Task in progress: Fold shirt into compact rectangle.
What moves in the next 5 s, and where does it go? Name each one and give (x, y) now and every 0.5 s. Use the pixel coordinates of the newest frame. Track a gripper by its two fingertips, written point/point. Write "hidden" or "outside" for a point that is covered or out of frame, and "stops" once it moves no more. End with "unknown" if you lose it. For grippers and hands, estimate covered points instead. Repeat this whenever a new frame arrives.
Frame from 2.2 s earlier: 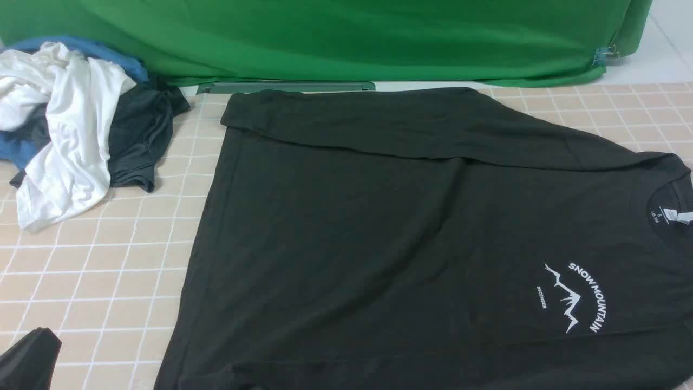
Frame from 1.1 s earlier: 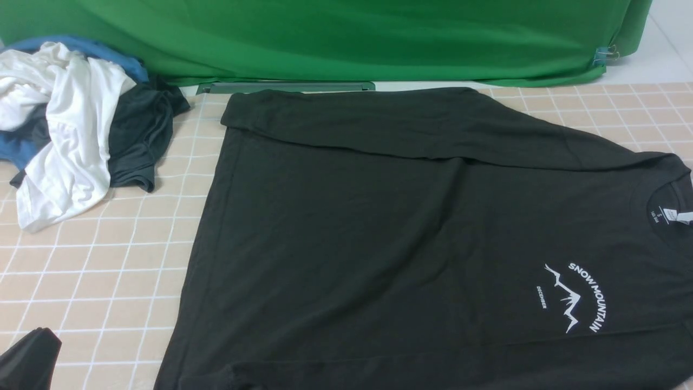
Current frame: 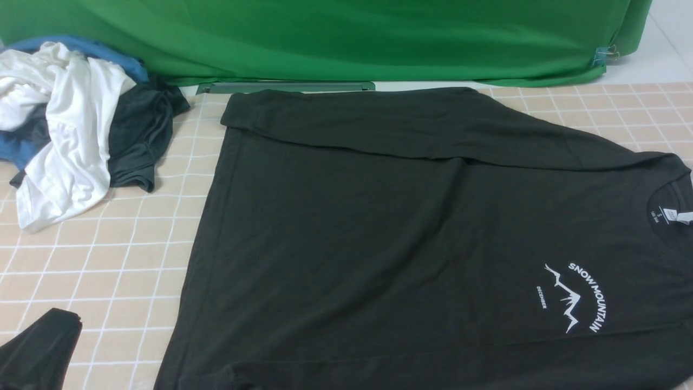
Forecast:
black long-sleeve shirt: (422, 251) (422, 251) (422, 251) (422, 251) (422, 251) (422, 251) (422, 251) (422, 251) (418, 244) (412, 236) (412, 236)
robot's left gripper: (66, 322)/(66, 321) (45, 294)/(44, 293) (132, 381)/(134, 380) (189, 383)/(192, 382) (173, 383)/(211, 378) (185, 384)/(218, 379) (217, 387)/(218, 387) (204, 273)/(206, 273) (195, 156)/(197, 156) (220, 184)/(222, 184) (185, 123)/(220, 105)

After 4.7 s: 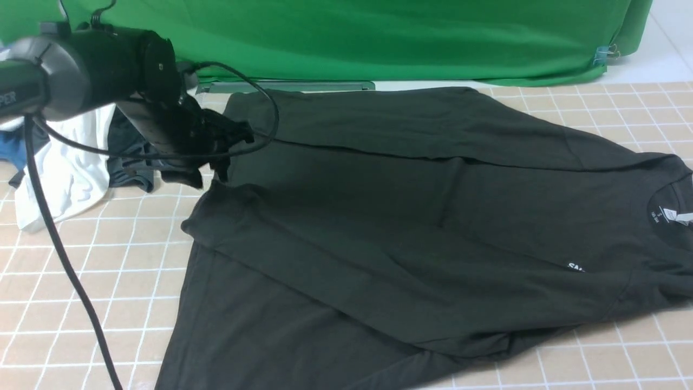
robot's left gripper: (201, 180)/(221, 175) (206, 103)/(238, 82) (221, 110)/(246, 94) (219, 118)/(244, 105) (230, 112)/(233, 111) (225, 83)/(226, 82) (222, 63)/(223, 62) (171, 94)/(173, 94) (164, 261)/(166, 261) (157, 222)/(158, 221) (151, 279)/(160, 276)

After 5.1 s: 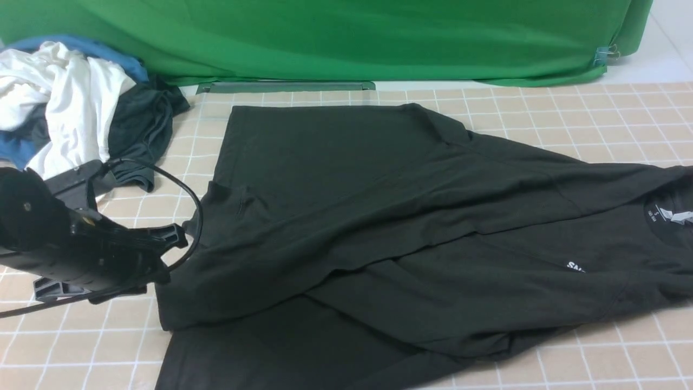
robot's left gripper: (147, 281)/(163, 275) (114, 348)/(173, 325) outside outside outside outside/(197, 386) (176, 351)/(178, 350) (155, 364)/(157, 363) (152, 364)/(154, 363) (148, 362)/(150, 362) (142, 363)/(144, 362)
robot's right gripper: outside outside outside outside outside outside outside (642, 340)/(677, 335) (662, 316)/outside (682, 288)/outside outside

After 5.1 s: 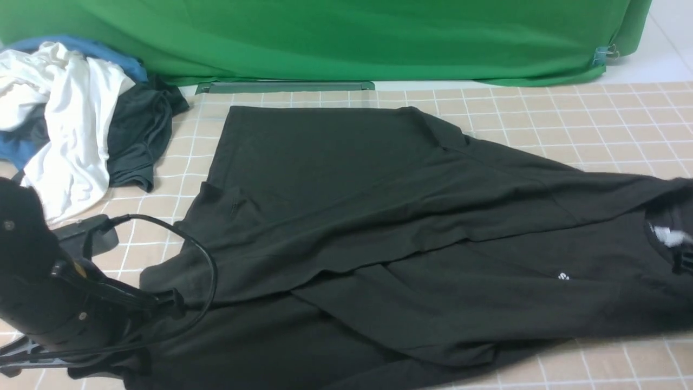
black long-sleeve shirt: (398, 256) (412, 279) (418, 254) (414, 227) (416, 225) (416, 225) (416, 224) (420, 218) (423, 210) (424, 203) (424, 203)
robot's left gripper: (138, 366)/(140, 365) outside (176, 270)/(178, 269) (228, 177)/(229, 177) (231, 194)/(233, 193) (233, 193)/(234, 192) (233, 193)/(234, 192) (232, 189)/(233, 189) (232, 122)/(234, 122) (228, 130)/(229, 130) (218, 127)/(235, 119)
robot's right gripper: outside outside outside outside outside (577, 215)/(626, 206) (485, 263)/(521, 251) (520, 230)/(523, 229) (513, 155)/(517, 154) (476, 145)/(480, 144) (474, 127)/(505, 115)

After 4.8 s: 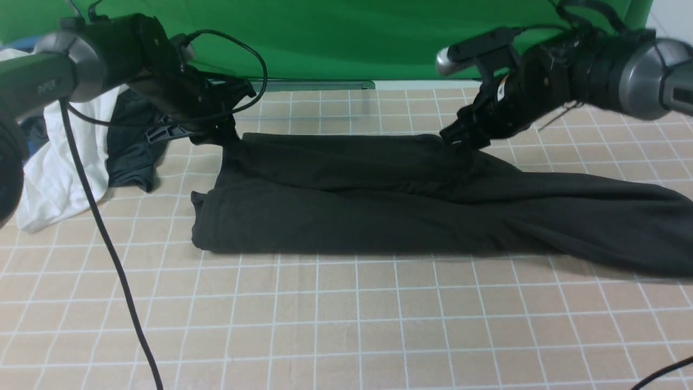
robot's left gripper: (229, 138)/(234, 135) (204, 115)/(240, 99) (204, 117)/(241, 100) (205, 117)/(242, 100) (205, 117)/(242, 100) (205, 115)/(242, 98) (204, 140)/(236, 129) (292, 187)/(292, 187) (249, 101)/(250, 101) (210, 147)/(211, 147) (174, 229)/(196, 222)
robot's right gripper: (464, 138)/(486, 130) (458, 169)/(488, 159) (431, 198)/(457, 190) (411, 196)/(435, 187) (423, 198)/(426, 197) (435, 133)/(439, 131) (433, 103)/(449, 97) (449, 77)/(450, 76) (453, 86)/(455, 86) (533, 62)/(535, 61) (583, 170)/(585, 169)

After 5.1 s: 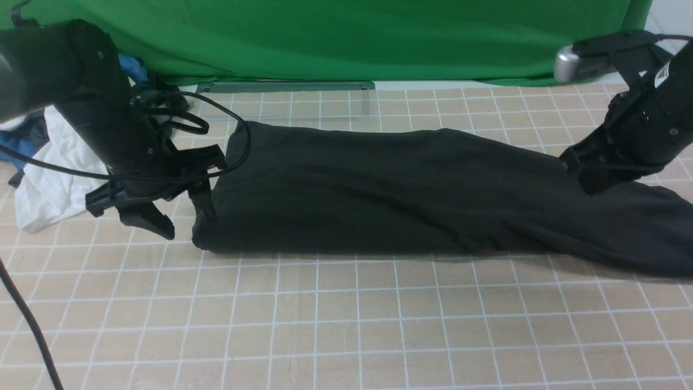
black long-sleeve shirt: (424, 198) (424, 199) (413, 213) (406, 220) (397, 248) (384, 294) (374, 331) (374, 331) (374, 331) (379, 331) (417, 330)
robot's left gripper: (175, 229)/(207, 217) (221, 249)/(250, 234) (193, 261)/(205, 258) (180, 269)/(191, 267) (174, 270)/(186, 267) (101, 375)/(116, 373) outside outside (67, 370)/(119, 359) (83, 346)/(132, 334) (90, 287)/(138, 277)
robot's right gripper: (588, 182)/(590, 182) (600, 209)/(602, 209) outside (678, 237)/outside (680, 255)/(688, 256) outside outside outside outside outside outside

